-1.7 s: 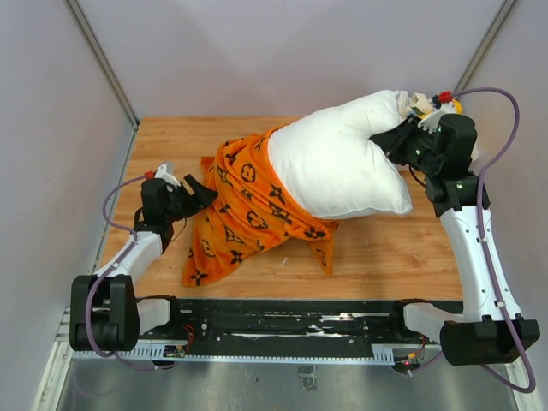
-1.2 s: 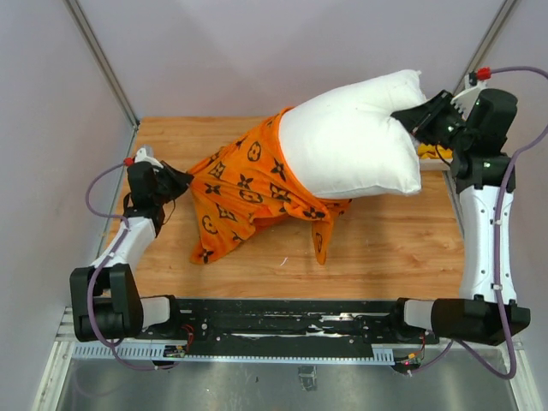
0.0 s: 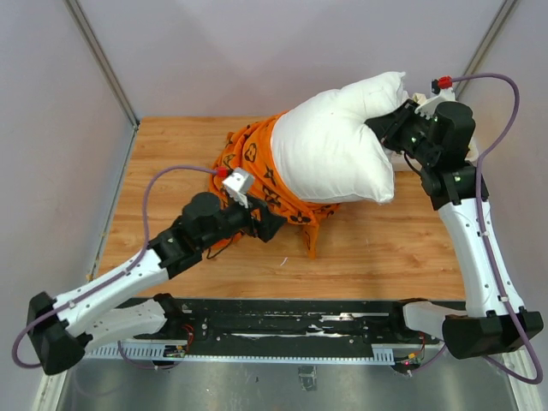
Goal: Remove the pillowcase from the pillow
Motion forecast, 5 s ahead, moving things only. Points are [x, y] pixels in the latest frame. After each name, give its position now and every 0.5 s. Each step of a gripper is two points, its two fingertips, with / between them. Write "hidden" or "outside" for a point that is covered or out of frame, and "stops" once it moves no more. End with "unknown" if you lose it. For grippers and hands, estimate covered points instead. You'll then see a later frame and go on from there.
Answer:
white pillow: [319, 150] [317, 148] [316, 146] [320, 148] [322, 152] [319, 157] [317, 163] [313, 165] [325, 164] [335, 163] [334, 163]
orange patterned pillowcase: [255, 188] [254, 191] [254, 194] [252, 194] [250, 193] [248, 195] [245, 201] [233, 211] [241, 212] [250, 210] [250, 210]
robot's left gripper: [263, 202]/[286, 216] [283, 206]/[295, 210] [258, 228]/[259, 228] [237, 204]/[266, 207] [223, 129]/[254, 127] [257, 133]/[278, 133] [230, 143]/[234, 142] [179, 165]/[202, 154] [175, 161]/[199, 149] [202, 125]/[225, 124] [210, 207]/[228, 199]
robot's right gripper: [368, 122]/[371, 123] [366, 122]/[369, 123] [365, 100]/[369, 101] [376, 115]/[379, 116] [371, 125]/[374, 126] [368, 129]/[371, 130] [368, 136]/[371, 137] [370, 141]/[373, 143] [392, 130]/[394, 132] [394, 125]/[397, 127] [396, 125]/[398, 127]

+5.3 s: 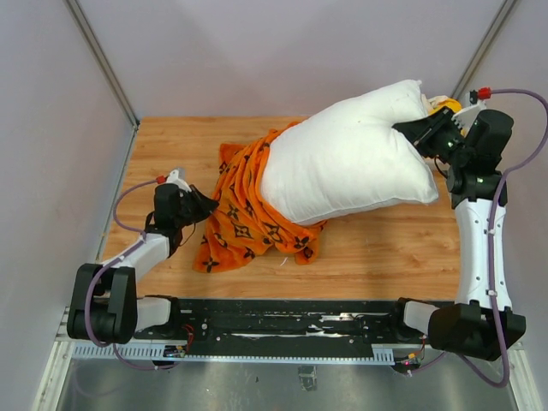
white pillow: [334, 163] [327, 130] [339, 124] [352, 144] [318, 134] [311, 124] [293, 103] [246, 105] [258, 112] [255, 121] [245, 117]
orange patterned pillowcase: [250, 210] [222, 169] [234, 162] [293, 207] [291, 213] [286, 202] [270, 177] [232, 189] [246, 204] [253, 228] [247, 223]
robot's left gripper: [216, 203]/[217, 202] [162, 161]/[162, 161] [161, 174]/[163, 172] [169, 153]/[197, 146] [286, 180]/[309, 212] [307, 158]/[342, 174] [286, 130]/[288, 131] [232, 102]/[234, 102] [242, 115]/[244, 116] [234, 118]/[236, 119] [191, 121]/[194, 122]
robot's right gripper: [397, 126]/[399, 128] [403, 97]/[405, 99] [425, 80]/[426, 82] [384, 97]/[386, 98] [333, 94]/[337, 94] [319, 100]/[323, 100] [308, 103]/[338, 98] [353, 118]/[381, 120] [310, 135]/[328, 138] [295, 156]/[297, 157] [305, 175]/[306, 175]

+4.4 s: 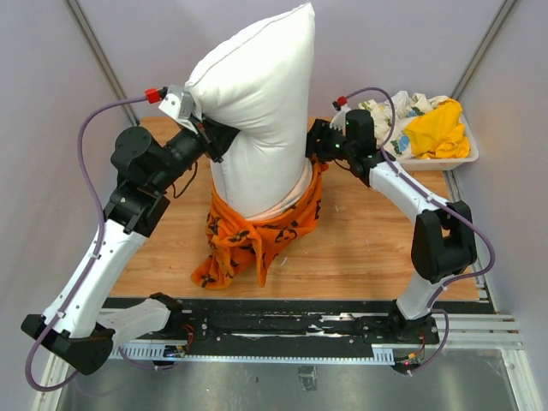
white pillow: [258, 122] [248, 118] [238, 114] [229, 112] [226, 113] [224, 115] [219, 118] [218, 118] [222, 120] [231, 132] [243, 148]
orange patterned pillowcase: [255, 229] [249, 225] [242, 220] [237, 216] [236, 220] [235, 223] [233, 226] [233, 227] [233, 233] [231, 242] [228, 251]
robot's left gripper: [240, 118]/[242, 119] [201, 119]/[204, 120] [194, 110]/[196, 110] [205, 101]/[208, 101] [206, 102]/[209, 102] [195, 103]/[197, 102] [189, 98]/[192, 98] [191, 98]/[194, 98] [194, 103]/[196, 102] [199, 108]/[201, 108] [242, 151]/[243, 154]
robot's right gripper: [292, 149]/[303, 151] [302, 173]/[302, 173] [312, 159]/[332, 162] [255, 194]/[267, 169] [224, 231]/[229, 210] [233, 246]/[233, 245] [236, 270]/[242, 243] [237, 210]/[242, 199] [250, 243]/[251, 241] [270, 204]/[287, 184] [298, 179]/[321, 178]

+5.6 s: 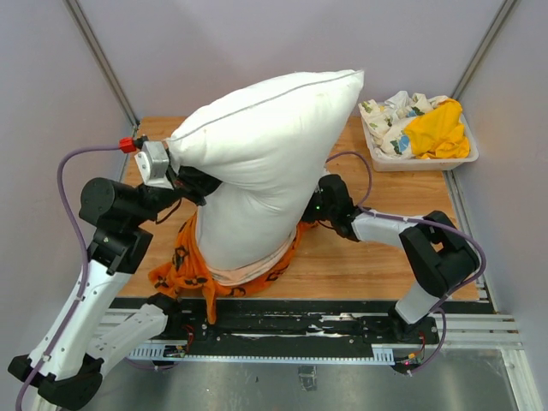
white pillow: [259, 168] [233, 139] [211, 117] [224, 90] [227, 84] [233, 79] [227, 82] [218, 101] [182, 98] [133, 113] [153, 146]
orange patterned pillowcase: [224, 264] [217, 260] [214, 253] [239, 225] [241, 205] [251, 212] [243, 217] [246, 226] [251, 221] [276, 204] [286, 205]
robot's left gripper: [237, 154]/[238, 156] [197, 97]/[199, 98] [163, 71]/[165, 71] [172, 22]/[175, 22] [214, 54]/[217, 54] [222, 45]/[225, 45] [220, 48]/[223, 48] [196, 32]/[199, 31] [142, 15]/[145, 14] [66, 46]/[70, 44] [170, 95]/[172, 97]
robot's right gripper: [285, 212]/[288, 212] [279, 216]/[280, 216] [279, 209]/[299, 209] [323, 173]/[351, 172] [267, 190]/[290, 170] [225, 185]/[240, 165] [222, 198]/[225, 194] [236, 251]/[237, 250] [267, 236]/[268, 236] [325, 206]/[327, 206] [332, 201]/[357, 205]

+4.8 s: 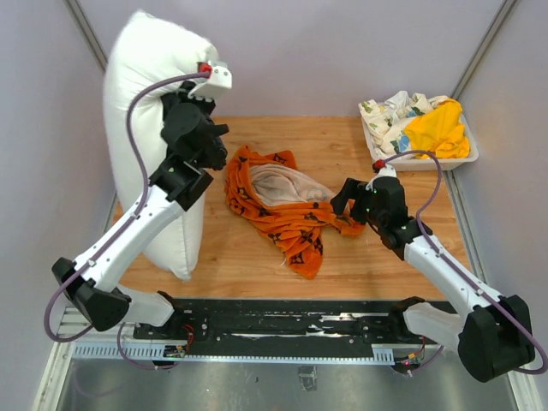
white pillow: [156, 141] [147, 154] [131, 156] [132, 155] [145, 142] [146, 151] [146, 150] [144, 142] [128, 175] [129, 186] [135, 188]
robot's left gripper: [163, 92]/[166, 92] [160, 104]/[162, 105] [150, 110]/[152, 110] [150, 114]/[152, 115] [130, 95]/[133, 96] [126, 103]/[129, 104] [131, 101]/[134, 102] [132, 96]/[135, 97] [108, 87]/[110, 88] [124, 130]/[126, 131] [101, 126]/[120, 129]
robot's right gripper: [333, 200]/[358, 205] [328, 205]/[354, 209] [326, 207]/[351, 209] [323, 203]/[348, 205] [320, 202]/[345, 203] [261, 183]/[284, 176] [168, 189]/[181, 180] [159, 180]/[160, 180] [145, 180]/[145, 180] [159, 195]/[159, 195] [161, 187]/[162, 187]

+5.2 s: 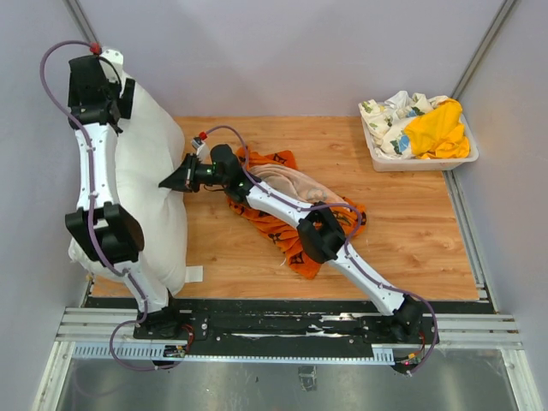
white pillow: [137, 188] [134, 192] [116, 196] [108, 197] stops
orange patterned pillowcase: [286, 205] [286, 205] [286, 205] [286, 205] [286, 205] [286, 205] [284, 203] [278, 188] [277, 174] [273, 204] [273, 204]
robot's left gripper: [83, 99]/[119, 106] [137, 124]/[172, 131] [162, 131]/[194, 130] [165, 192]/[190, 178] [183, 156]/[211, 148] [224, 138]/[250, 139] [232, 167]/[250, 168] [230, 129]/[231, 129] [198, 193]/[218, 184] [179, 178]/[204, 166] [191, 191]/[211, 182]
robot's right gripper: [161, 188]/[161, 188] [168, 189]/[174, 195] [226, 164]/[235, 175] [270, 136]/[285, 142] [308, 150]/[330, 158] [349, 202]/[370, 215] [345, 217]/[357, 225] [345, 162]/[346, 163] [347, 196]/[356, 202] [351, 170]/[370, 180] [337, 176]/[353, 186]

